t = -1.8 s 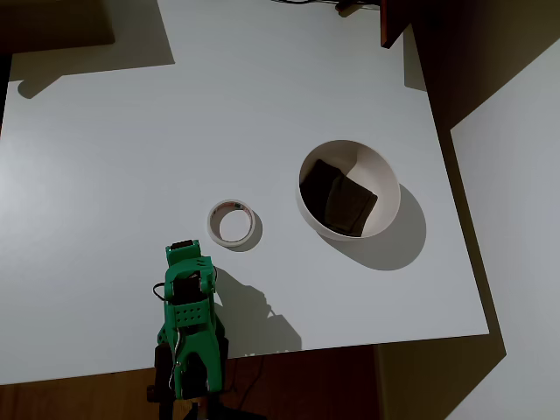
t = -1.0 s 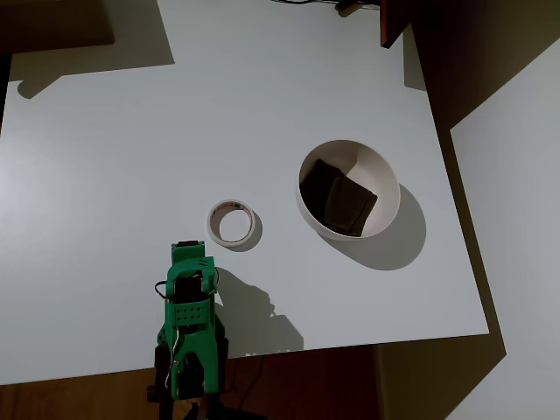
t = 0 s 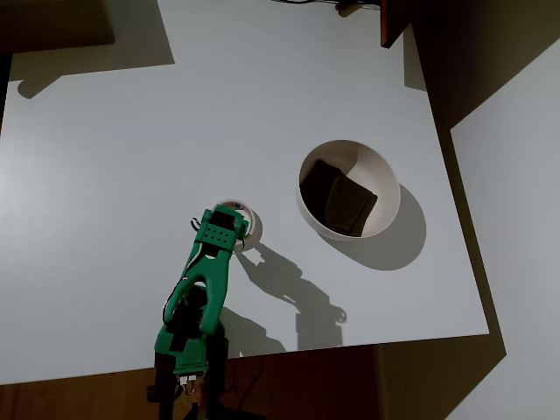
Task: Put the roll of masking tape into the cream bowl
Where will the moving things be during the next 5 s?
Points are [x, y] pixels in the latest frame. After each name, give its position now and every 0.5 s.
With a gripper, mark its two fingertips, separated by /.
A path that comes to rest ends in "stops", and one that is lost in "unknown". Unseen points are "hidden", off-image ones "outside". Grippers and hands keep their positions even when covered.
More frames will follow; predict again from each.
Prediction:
roll of masking tape: [231, 223] [231, 223] [231, 222] [231, 220] [232, 220] [232, 219] [231, 219] [225, 217] [220, 207] [230, 200] [278, 195]
gripper: [222, 236]/[229, 225] [220, 241]/[225, 232] [218, 239]/[222, 231] [217, 235]/[222, 225] [222, 234]/[231, 219] [222, 236]/[233, 220] [219, 242]/[229, 227] [213, 240]/[217, 234] [211, 237]/[212, 234] [217, 219]/[219, 216] [265, 215]/[267, 213]

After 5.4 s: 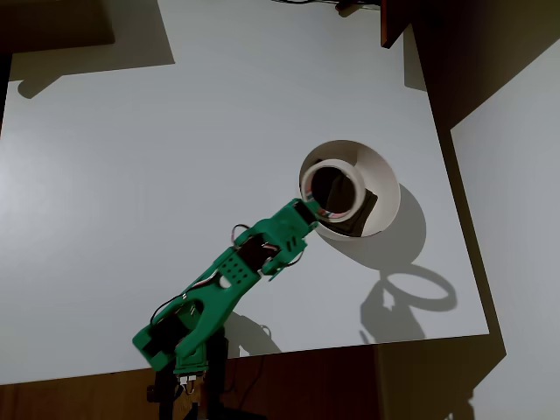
roll of masking tape: [333, 191] [360, 189] [369, 183] [353, 182] [347, 192] stops
gripper: [315, 207]/[317, 205] [355, 210]/[359, 208] [356, 198]/[359, 196] [346, 193]/[360, 180] [343, 190]/[343, 190] [290, 168]/[290, 168] [220, 177]/[220, 177] [181, 213]/[181, 213] [184, 229]/[184, 229] [186, 241]/[186, 241] [187, 249]/[187, 249]

